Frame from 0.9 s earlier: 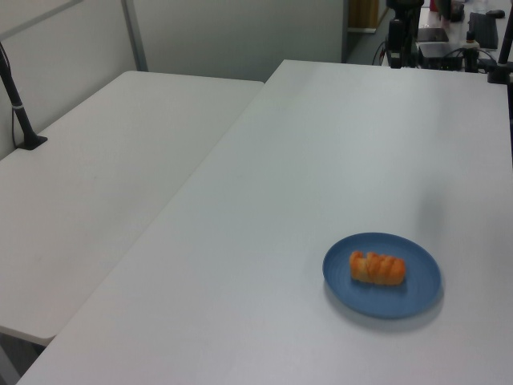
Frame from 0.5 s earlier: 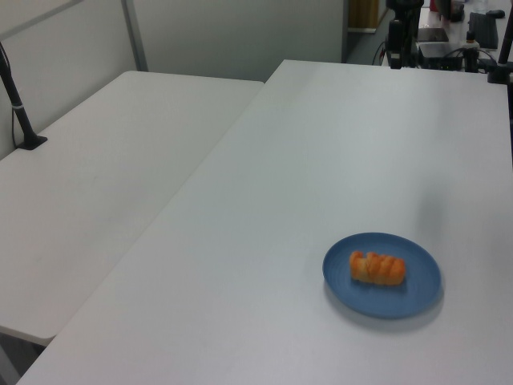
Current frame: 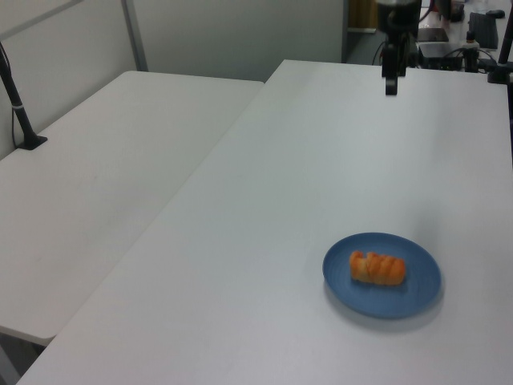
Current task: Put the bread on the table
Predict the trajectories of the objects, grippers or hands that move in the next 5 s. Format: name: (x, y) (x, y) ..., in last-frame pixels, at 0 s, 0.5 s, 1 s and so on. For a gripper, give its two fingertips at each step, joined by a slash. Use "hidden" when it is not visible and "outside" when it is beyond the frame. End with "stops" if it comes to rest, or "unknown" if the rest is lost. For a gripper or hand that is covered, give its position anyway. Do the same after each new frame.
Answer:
golden bread roll: (377, 269) (377, 269) (377, 269) (377, 269) (376, 264) (363, 241) (318, 214) (284, 227) (274, 243) stops
gripper: (399, 79)/(390, 96) (391, 157)/(384, 181) (388, 218)/(384, 244) (387, 252)/(383, 279) (382, 264)/(378, 278) (374, 243)/(371, 250) (327, 209)/(323, 216) (281, 226)/(277, 233) (282, 240)/(274, 256) (282, 228)/(269, 251) (304, 164)/(291, 187)

